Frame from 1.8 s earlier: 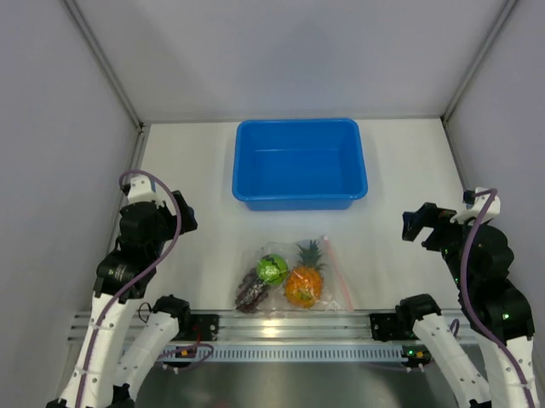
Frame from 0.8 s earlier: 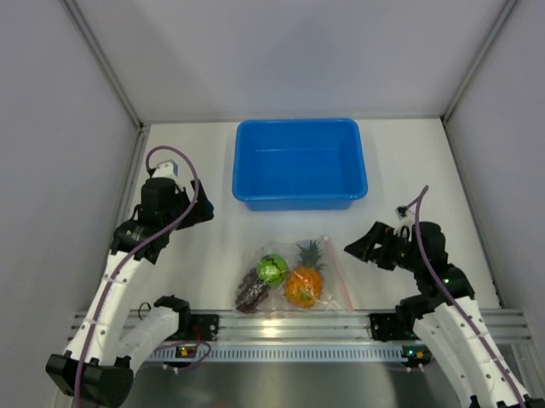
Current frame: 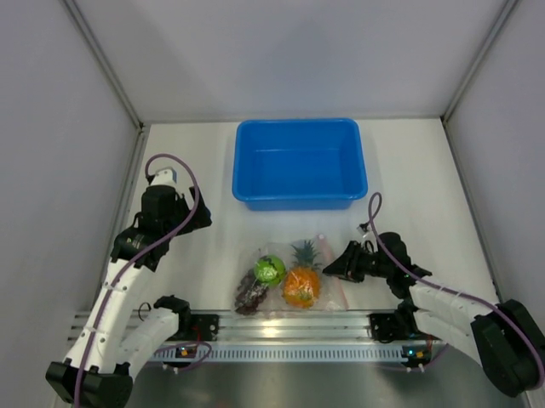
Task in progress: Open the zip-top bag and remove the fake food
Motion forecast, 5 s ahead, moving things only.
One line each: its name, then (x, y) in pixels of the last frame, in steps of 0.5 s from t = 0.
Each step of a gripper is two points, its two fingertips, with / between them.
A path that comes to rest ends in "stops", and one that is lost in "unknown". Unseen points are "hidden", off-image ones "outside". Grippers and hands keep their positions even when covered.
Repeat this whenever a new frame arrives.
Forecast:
clear zip-top bag: (290, 277) (294, 264) (315, 233) (362, 220) (335, 252) (336, 254) (340, 257) (341, 256) (316, 255) (324, 260) (322, 257)
toy pineapple: (302, 278) (301, 264) (313, 239) (360, 236) (330, 266) (335, 266) (335, 269) (334, 269) (308, 263) (315, 272) (314, 266)
small green toy watermelon: (269, 270) (265, 268) (282, 243) (345, 222) (299, 266) (301, 267) (301, 272) (298, 271) (270, 257) (279, 270) (275, 262)
dark purple toy grapes: (250, 292) (261, 297) (291, 273) (363, 257) (335, 287) (334, 282) (335, 286) (334, 284) (302, 272) (309, 282) (307, 273)
robot's left gripper: (178, 221)/(208, 213) (180, 221)/(209, 213) (213, 207)/(237, 206) (247, 190)/(260, 202) (292, 197)/(300, 221) (304, 214)/(305, 235) (299, 219)/(299, 230) (301, 226)/(301, 226) (305, 229)/(305, 229) stops
robot's right gripper: (323, 270)/(325, 272) (325, 249)/(326, 250) (334, 215)/(335, 215) (356, 202)/(356, 202) (340, 230)/(340, 229) (339, 237)/(339, 236) (345, 236)/(345, 236) (346, 239)/(346, 238) (326, 228)/(329, 216) (293, 217)/(299, 199) (290, 217)/(293, 208)

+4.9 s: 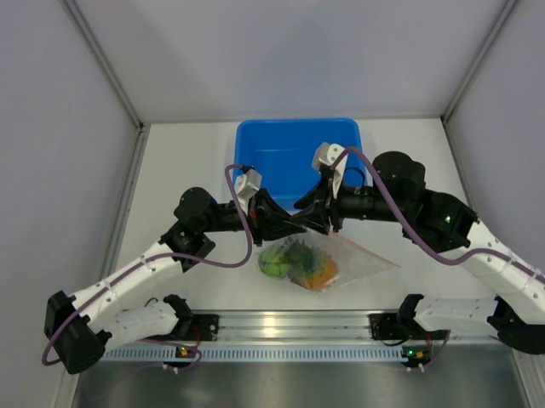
clear zip-top bag: (322, 257) (325, 256) (319, 241) (307, 230) (300, 229) (301, 236) (306, 241) (311, 242) (313, 243) (331, 234) (351, 232)
toy pineapple: (313, 266) (320, 264) (316, 250) (305, 244) (298, 245) (300, 251) (303, 255) (305, 256) (307, 254) (326, 251) (355, 254)
small green toy watermelon: (274, 262) (282, 264) (279, 244) (274, 237) (269, 238) (270, 246) (271, 253) (273, 255) (275, 252) (302, 232) (330, 235)
dark purple toy grapes: (307, 273) (313, 273) (310, 258) (306, 260) (303, 264) (303, 265) (304, 267) (306, 267) (308, 268) (328, 263) (362, 263)
robot's left gripper: (307, 228)/(307, 228) (307, 225)/(307, 225) (303, 211)/(303, 211) (284, 186)/(284, 186) (271, 189)/(271, 189) (277, 206)/(277, 206) (278, 211)/(278, 211) (280, 214)/(280, 214) (287, 213)/(287, 213) (311, 183)/(316, 188) (317, 196)/(331, 203)
robot's right gripper: (290, 218)/(293, 207) (292, 214)/(293, 211) (306, 215)/(307, 212) (340, 224)/(342, 221) (348, 238)/(350, 236) (340, 242)/(347, 230) (329, 223)/(338, 211) (319, 222)/(328, 211) (318, 224)/(318, 224) (341, 214)/(341, 213) (364, 198)/(364, 198)

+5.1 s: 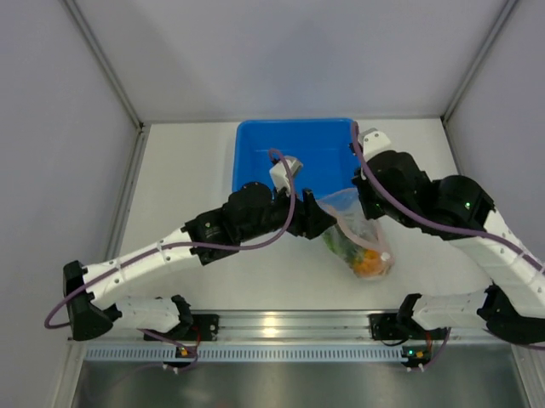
clear zip-top bag: (356, 233) (343, 235) (329, 238) (316, 242) (308, 241) (303, 244) (302, 250) (307, 249) (316, 249) (327, 252) (330, 251)
toy pineapple: (363, 255) (345, 252) (332, 251) (322, 253) (315, 253) (310, 257) (309, 261) (309, 260) (314, 261) (322, 261) (322, 260)
small green toy watermelon: (337, 239) hidden hidden (307, 238) (305, 236) hidden hidden hidden hidden hidden hidden
dark purple toy grapes: (371, 264) (357, 263) (345, 265) (336, 269) (330, 271) (328, 272) (328, 273) (326, 272) (333, 273) (344, 275) (346, 275)
robot's left gripper: (317, 212)/(335, 218) (301, 223)/(324, 225) (311, 226)/(313, 226) (276, 231)/(276, 231) (265, 230)/(272, 230) (265, 216)/(275, 216) (278, 228)/(289, 226) (282, 231)/(301, 228) (289, 238)/(313, 235) (303, 238)/(321, 236) (314, 235)/(319, 235)
robot's right gripper: (360, 196)/(361, 196) (336, 193)/(336, 193) (331, 195)/(331, 195) (352, 201)/(353, 201) (333, 205)/(333, 205) (302, 208)/(303, 208) (294, 207)/(294, 206) (294, 207)/(294, 207) (318, 213)/(318, 213) (327, 222)/(327, 222) (334, 220)/(335, 219)

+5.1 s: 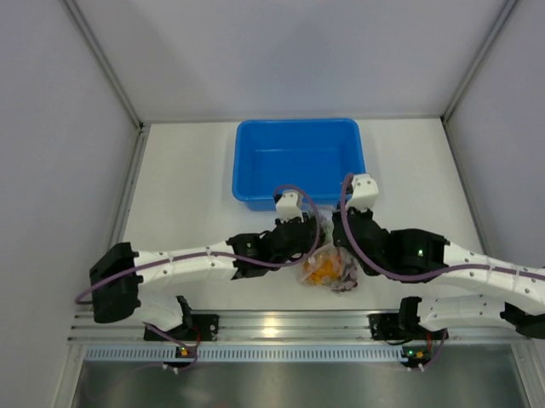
clear zip-top bag: (330, 250) (322, 250) (317, 257) (314, 261) (309, 256) (303, 242) (301, 240) (317, 236) (363, 230) (376, 236) (360, 244)
toy pineapple: (321, 259) (315, 255) (305, 248) (293, 226) (283, 199) (285, 180) (286, 171) (275, 160) (268, 145) (275, 160) (266, 165)
small green toy watermelon: hidden hidden hidden (302, 262) (300, 253) (296, 240) (296, 237) (311, 235) (354, 228) (368, 234) (342, 253)
dark purple toy grapes: (345, 275) (336, 284) (330, 286) (326, 284) (317, 279) (301, 270) (300, 268) (319, 261) (372, 242) (389, 245) (366, 258)
robot's left gripper: (312, 235)/(317, 235) (312, 233)/(317, 234) (296, 221)/(301, 223) (284, 210)/(289, 212) (260, 184)/(266, 183) (257, 162)/(262, 161) (272, 158)/(276, 156) (234, 143)/(238, 140) (243, 127)/(248, 123) (260, 147)/(275, 141) (263, 133)/(290, 124)
robot's right gripper: (335, 215)/(335, 215) (330, 190)/(330, 189) (319, 205)/(320, 205) (329, 213)/(329, 213) (335, 206)/(335, 206) (338, 200)/(339, 200) (328, 198)/(328, 198) (348, 199)/(349, 199) (388, 196)/(388, 196) (389, 203)/(389, 203) (360, 206)/(361, 206)

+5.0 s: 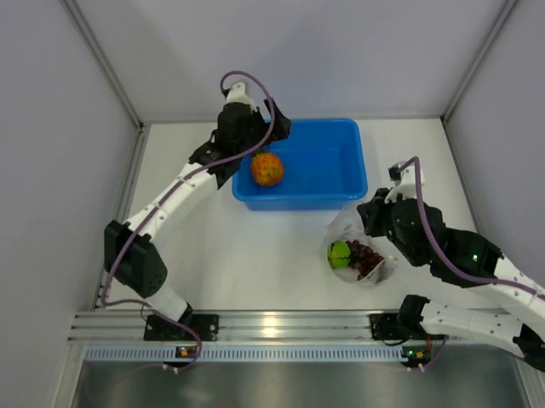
clear zip-top bag: (359, 245) (344, 239) (328, 236) (332, 238) (340, 240) (343, 241) (348, 241) (354, 241) (355, 239) (350, 237) (340, 233)
small green toy watermelon: (340, 254) (331, 248) (325, 240) (324, 240) (327, 241) (334, 236) (342, 232) (346, 231) (344, 236) (343, 241) (339, 238)
dark purple toy grapes: (364, 258) (358, 260) (351, 263) (348, 264) (354, 257) (356, 257) (362, 258) (369, 257) (369, 253) (367, 252) (357, 243)
robot's left gripper: (263, 131)/(289, 122) (269, 158)/(292, 163) (301, 207)/(309, 208) (322, 236)/(329, 237) (324, 246)/(328, 247) (316, 238)/(331, 243) (326, 235)/(349, 240) (332, 236)/(349, 238) (333, 242)/(335, 243) (336, 243)/(338, 245) (340, 249)/(342, 251)
robot's right gripper: (359, 205)/(359, 205) (347, 190)/(347, 190) (322, 193)/(322, 194) (332, 193)/(332, 193) (329, 196)/(329, 196) (340, 207)/(340, 207) (352, 217)/(352, 217) (360, 220)/(360, 220) (354, 203)/(354, 203) (337, 197)/(337, 197) (332, 197)/(332, 196)

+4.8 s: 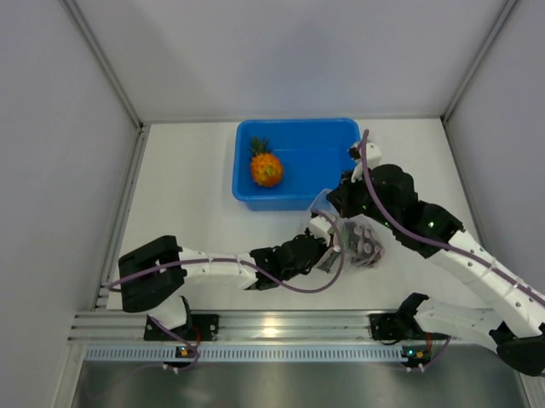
clear zip-top bag: (345, 235) (333, 232) (319, 231) (311, 231) (317, 232) (318, 234) (318, 234) (316, 235) (308, 236) (301, 229) (307, 229)
small green toy watermelon: (339, 238) hidden (317, 220) hidden (300, 223) (298, 223) (296, 223) (294, 229) (285, 232) (280, 221) hidden
dark purple toy grapes: (363, 246) (347, 241) (332, 252) (313, 256) (310, 257) (310, 258) (310, 258) (311, 262) (305, 260) (303, 243) (305, 236)
robot's left gripper: (339, 249)/(341, 251) (333, 241)/(337, 243) (310, 231)/(326, 235) (297, 231)/(320, 237) (306, 239)/(329, 246) (301, 249)/(325, 257) (310, 250)/(315, 251) (317, 251)/(319, 252) (317, 253)/(319, 254) (312, 233)/(314, 234) (310, 224)/(313, 224)
robot's right gripper: (328, 194)/(329, 194) (336, 204)/(336, 203) (331, 217)/(331, 217) (325, 230)/(325, 230) (341, 225)/(341, 225) (343, 225)/(343, 225) (345, 226)/(346, 226) (345, 205)/(345, 205) (339, 203)/(339, 203) (327, 228)/(327, 228) (350, 212)/(351, 212)

